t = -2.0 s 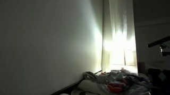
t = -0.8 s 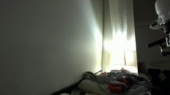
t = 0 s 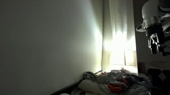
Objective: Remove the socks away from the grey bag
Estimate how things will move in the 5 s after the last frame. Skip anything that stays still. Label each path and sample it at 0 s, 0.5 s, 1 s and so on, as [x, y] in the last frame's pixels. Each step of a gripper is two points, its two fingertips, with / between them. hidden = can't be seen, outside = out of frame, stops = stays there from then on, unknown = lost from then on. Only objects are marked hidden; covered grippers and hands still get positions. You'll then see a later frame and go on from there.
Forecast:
gripper: [154, 54]/[160, 52] [146, 60]/[151, 61] [140, 67]/[145, 69] [139, 76]/[146, 79] [139, 77]/[147, 80] [139, 80]/[147, 85] [128, 79]/[135, 85] [123, 77]/[130, 84] [121, 78]/[128, 85] [123, 83]/[127, 88] [123, 87]/[125, 89]

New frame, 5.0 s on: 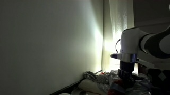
red striped sock: [120, 87] [123, 88] [121, 83] [117, 73] [116, 68] [121, 78] [124, 83] stops
gripper: [123, 87]/[125, 89] [126, 87]/[128, 90] [128, 79]/[129, 82] [127, 70]/[127, 72] [125, 64]/[125, 67] [126, 63]/[126, 68] [129, 70]/[131, 76] [131, 74]/[135, 80] [130, 74]/[135, 80] [130, 74]/[134, 78] [132, 78]/[138, 83]

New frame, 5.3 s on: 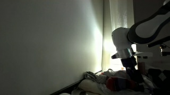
red striped sock: [124, 84] [124, 84] [124, 84] [124, 84] [124, 87] [130, 94] hidden hidden hidden hidden hidden
grey bag: [128, 83] [128, 83] [128, 83] [128, 83] [128, 83] [128, 83] [128, 83] [128, 83] [128, 83] [129, 82] [130, 80]
grey knitted sock: [96, 78] [96, 78] [96, 78] [96, 78] [96, 78] [96, 78] [96, 78] [96, 78] [96, 78] [98, 78] [100, 78]
gripper: [134, 82]/[141, 89] [133, 81]/[140, 88] [132, 81]/[138, 88] [134, 85]/[136, 88] [137, 89]/[138, 91] outside outside outside outside outside [138, 85]/[143, 89]

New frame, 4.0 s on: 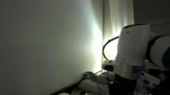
grey bag: [128, 83] [129, 82] [130, 80] [132, 79] [133, 80] [135, 81] stops
grey knitted sock: [96, 78] [98, 78] [100, 78] [102, 78] [101, 79] stops
gripper: outside outside [138, 85]/[143, 89] [141, 85]/[145, 89] [141, 87]/[147, 93] [142, 94]/outside outside [153, 90]/outside [152, 73]/outside [140, 44]/[165, 51] [130, 38]/[142, 43]

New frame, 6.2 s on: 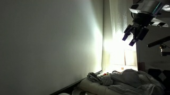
gripper: [123, 40]/[130, 45] [116, 42]/[119, 46] [115, 49]/[117, 52] [117, 57]/[122, 58] [117, 58]/[120, 60] [116, 58]/[119, 59] [116, 65]/[119, 68] [115, 73]/[119, 76] [113, 76]/[118, 81] [111, 78]/[117, 83] [110, 78]/[116, 84]

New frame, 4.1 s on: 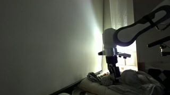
gripper: [112, 77]/[117, 82] [111, 77]/[117, 83] [110, 77]/[116, 84] [106, 74]/[113, 80] [104, 70]/[110, 76] [103, 65]/[107, 72] [103, 67]/[108, 73] [104, 71]/[109, 78] [105, 72]/[110, 79] stops

